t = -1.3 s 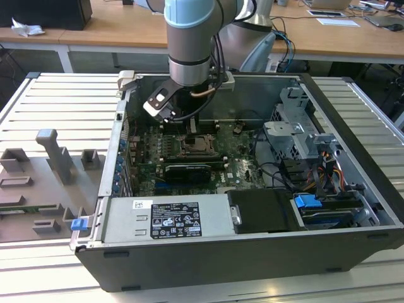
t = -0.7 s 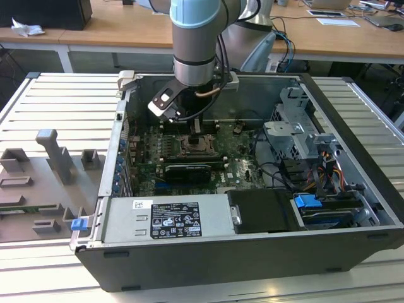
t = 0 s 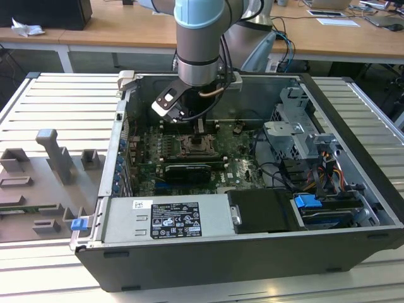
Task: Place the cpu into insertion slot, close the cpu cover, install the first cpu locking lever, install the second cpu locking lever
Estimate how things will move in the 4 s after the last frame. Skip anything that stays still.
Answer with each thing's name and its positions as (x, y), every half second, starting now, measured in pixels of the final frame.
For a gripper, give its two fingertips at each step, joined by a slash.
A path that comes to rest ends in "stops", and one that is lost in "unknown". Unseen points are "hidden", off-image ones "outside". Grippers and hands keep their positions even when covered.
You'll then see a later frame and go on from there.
gripper: (197, 144)/(197, 144) (197, 144)/(197, 144) (197, 143)/(197, 143) (197, 142)/(197, 142) (197, 140)/(197, 140) (197, 139)/(197, 138) (198, 137)/(198, 137) stops

